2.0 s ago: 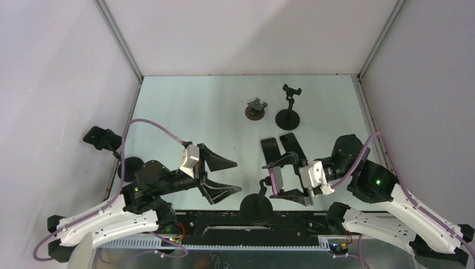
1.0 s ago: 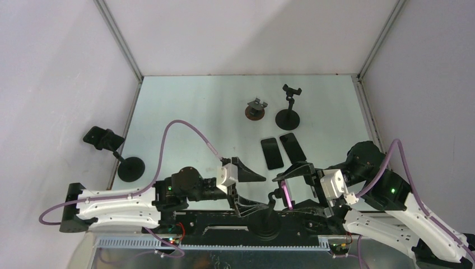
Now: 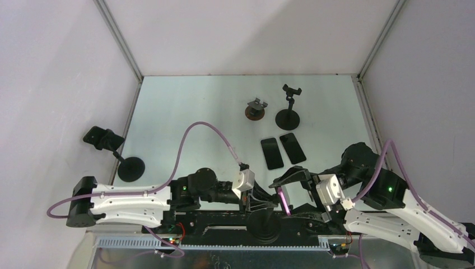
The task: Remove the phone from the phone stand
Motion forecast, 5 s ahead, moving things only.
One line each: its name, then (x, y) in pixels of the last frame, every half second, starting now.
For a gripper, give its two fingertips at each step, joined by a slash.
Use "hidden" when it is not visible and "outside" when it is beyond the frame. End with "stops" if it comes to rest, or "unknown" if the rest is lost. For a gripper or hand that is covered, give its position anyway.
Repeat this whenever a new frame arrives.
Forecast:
phone with pink case: (284, 201) (280, 188) (272, 178) (268, 179) (267, 181) stops
black round-base phone stand: (266, 219) (262, 210) (254, 201) (250, 202) (247, 203) stops
robot's left gripper: (278, 204)/(278, 204) (274, 198)/(274, 198) (265, 187)/(265, 187) (262, 192)/(262, 192) stops
robot's right gripper: (279, 213)/(269, 188) (270, 201)/(265, 175) (259, 181)/(265, 161) (261, 191)/(262, 169) (263, 195)/(265, 165) (259, 193)/(265, 164) (257, 190)/(263, 163) (260, 192)/(263, 167) (259, 192)/(262, 165) (261, 192)/(263, 167) (260, 191)/(261, 171)

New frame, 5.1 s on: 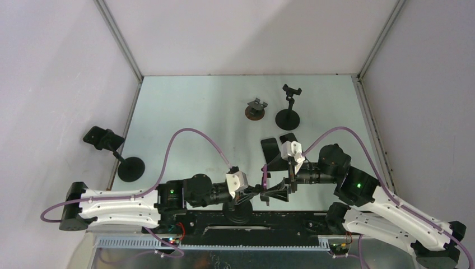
phone with pink case: (265, 181) (265, 183) (262, 185) (263, 190) (263, 192) (264, 192) (264, 191) (265, 190) (265, 190) (265, 188) (262, 183)
black round-base phone stand: (246, 204) (246, 202) (246, 202) (253, 206) (255, 208) (255, 207) (255, 207) (255, 207) (255, 207) (255, 206) (255, 202)
robot's left gripper: (259, 192)/(259, 192) (259, 191)/(259, 191) (257, 191)/(257, 192) (256, 181)/(262, 203) (261, 189)/(263, 205) (262, 196)/(262, 199) (262, 195)/(263, 198) (262, 194)/(263, 197) (263, 195)/(263, 198) (263, 195)/(264, 198) (262, 191)/(263, 195)
robot's right gripper: (260, 191)/(261, 170) (261, 195)/(260, 172) (259, 197)/(256, 175) (259, 204)/(253, 182) (260, 206)/(253, 184) (259, 205)/(253, 183) (260, 204)/(254, 182) (260, 207)/(255, 180) (259, 204)/(255, 181) (259, 201)/(255, 179) (255, 194)/(249, 174)

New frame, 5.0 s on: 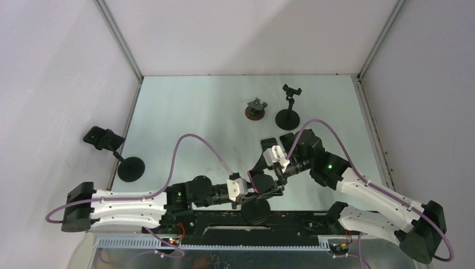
phone with pink case: (262, 183) (261, 178) (262, 183) (266, 191) (267, 177) (261, 160) (249, 158) (249, 160) (250, 158) stops
black round-base phone stand: (255, 201) (255, 198) (255, 200) (254, 200) (238, 189) (210, 174) (199, 179) stops
robot's left gripper: (262, 191)/(263, 194) (262, 187)/(263, 190) (262, 190)/(263, 193) (260, 192)/(261, 195) (240, 173)/(241, 176) (205, 155)/(207, 157) (199, 160)/(201, 161) stops
robot's right gripper: (255, 194)/(248, 174) (256, 189)/(247, 171) (259, 193)/(249, 176) (263, 205)/(252, 185) (262, 200)/(255, 178) (246, 155)/(259, 145) (238, 148)/(254, 145) (239, 152)/(254, 150) (242, 150)/(257, 148) stops

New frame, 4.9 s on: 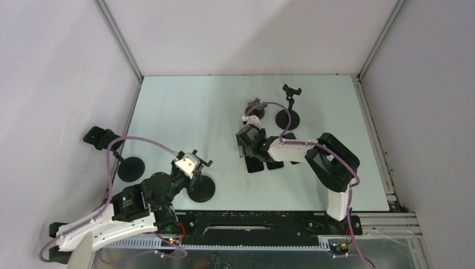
black round-base phone stand: (200, 180) (200, 180) (200, 178) (204, 157) (211, 131) (221, 109) (221, 104) stops
robot's left gripper: (200, 162)/(202, 164) (200, 162)/(202, 164) (200, 162)/(202, 164) (198, 142)/(201, 143) (203, 108)/(205, 109) (215, 82)/(217, 83) (215, 84)/(220, 86) (203, 82)/(221, 86) (172, 84)/(195, 81) (143, 135)/(163, 121) (112, 165)/(127, 147)
robot's right gripper: (243, 150)/(258, 147) (242, 151)/(258, 147) (243, 154)/(260, 148) (238, 155)/(258, 147) (262, 167)/(283, 161) (274, 193)/(294, 188) (274, 201)/(294, 196) (274, 200)/(294, 195) (273, 201)/(294, 195) (271, 201)/(292, 195) (268, 203)/(290, 196)

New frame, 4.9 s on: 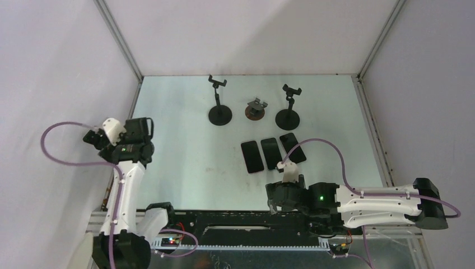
black round-base phone stand: (122, 160) (122, 160) (122, 159) (123, 159) (140, 153) (184, 138) (211, 157) (234, 177) (255, 172) (266, 169) (266, 169)
black phone: (103, 139) (103, 139) (103, 139) (103, 138) (122, 132) (171, 116) (210, 138) (249, 160) (276, 163) (286, 166) (286, 166)
robot's left gripper: (115, 164)/(131, 145) (107, 168)/(119, 151) (105, 158)/(118, 143) (107, 155)/(115, 147) (117, 148)/(117, 148) (170, 126)/(170, 126) (223, 156)/(223, 156) (230, 160)/(233, 168) (232, 156)/(237, 169) (236, 155)/(241, 167) (263, 140)/(268, 153)
robot's right gripper: (269, 203)/(290, 196) (263, 206)/(284, 199) (262, 206)/(283, 199) (262, 205)/(282, 198) (262, 205)/(282, 198) (263, 204)/(284, 197) (265, 198)/(286, 193) (268, 196)/(290, 190) (270, 195)/(291, 189) (275, 183)/(295, 181) (297, 153)/(314, 163)

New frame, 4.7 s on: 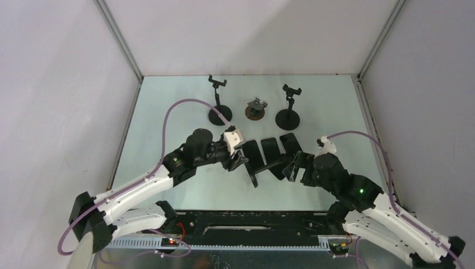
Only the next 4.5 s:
black round-base phone stand: (266, 169) (266, 169) (266, 169) (266, 168) (266, 167) (262, 165) (248, 168) (232, 172) (224, 177) (223, 180)
black phone: (286, 166) (286, 166) (286, 166) (286, 165) (286, 163) (285, 161) (275, 155) (253, 152) (237, 155) (231, 158)
robot's left gripper: (243, 147)/(249, 159) (280, 143)/(284, 156) (287, 152)/(290, 164) (284, 155)/(287, 164) (285, 157)/(287, 163) (284, 159)/(285, 161) (271, 149)/(272, 151) (241, 161)/(242, 163) (230, 157)/(235, 162) (227, 154)/(235, 162)
robot's right gripper: (284, 171)/(303, 174) (314, 147)/(328, 161) (321, 155)/(335, 167) (328, 159)/(342, 170) (328, 160)/(343, 171) (329, 161)/(344, 172) (329, 162)/(344, 172) (326, 162)/(341, 173) (324, 162)/(338, 173) (322, 162)/(337, 173)

